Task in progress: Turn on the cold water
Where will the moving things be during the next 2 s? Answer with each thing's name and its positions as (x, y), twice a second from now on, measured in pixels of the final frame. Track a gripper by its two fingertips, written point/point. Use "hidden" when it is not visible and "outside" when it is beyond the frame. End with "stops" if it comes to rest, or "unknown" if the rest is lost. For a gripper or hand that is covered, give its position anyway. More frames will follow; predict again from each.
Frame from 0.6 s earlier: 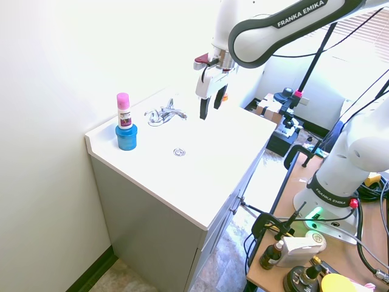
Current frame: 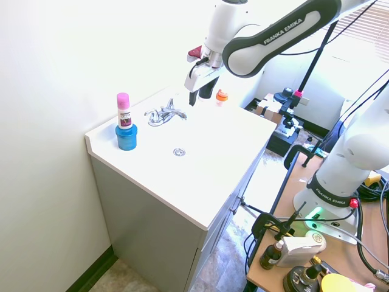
robot gripper: (191, 106)/(205, 96) (178, 95)/(192, 84) (171, 91)/(185, 79) (175, 94)/(188, 82) (179, 100)/(191, 88)

